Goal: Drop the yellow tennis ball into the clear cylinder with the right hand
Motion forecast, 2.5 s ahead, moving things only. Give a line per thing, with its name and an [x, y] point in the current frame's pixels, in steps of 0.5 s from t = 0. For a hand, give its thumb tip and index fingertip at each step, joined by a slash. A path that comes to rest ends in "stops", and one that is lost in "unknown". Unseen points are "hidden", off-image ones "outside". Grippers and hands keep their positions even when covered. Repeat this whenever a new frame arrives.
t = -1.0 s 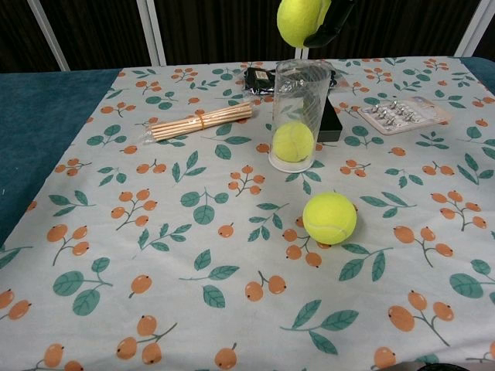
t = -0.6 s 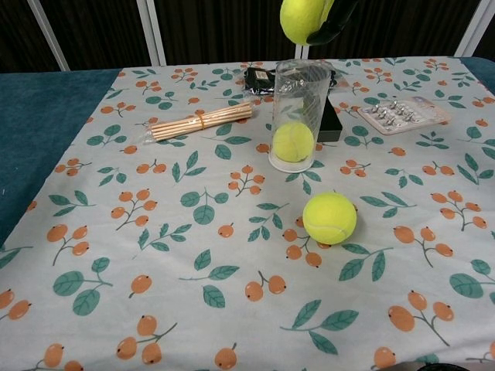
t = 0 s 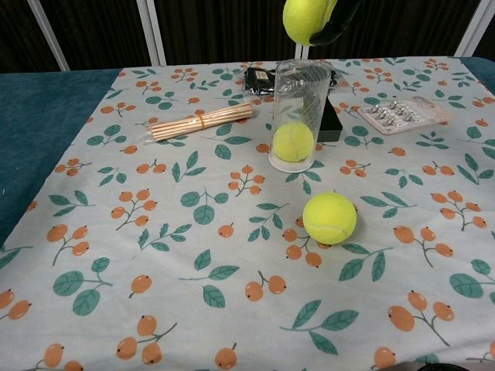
yellow tennis ball: [310, 18] [305, 32] [297, 106] stops
right robot hand: [312, 40]/[311, 5] [310, 58]/[311, 17] [309, 60]/[314, 6] outside outside outside

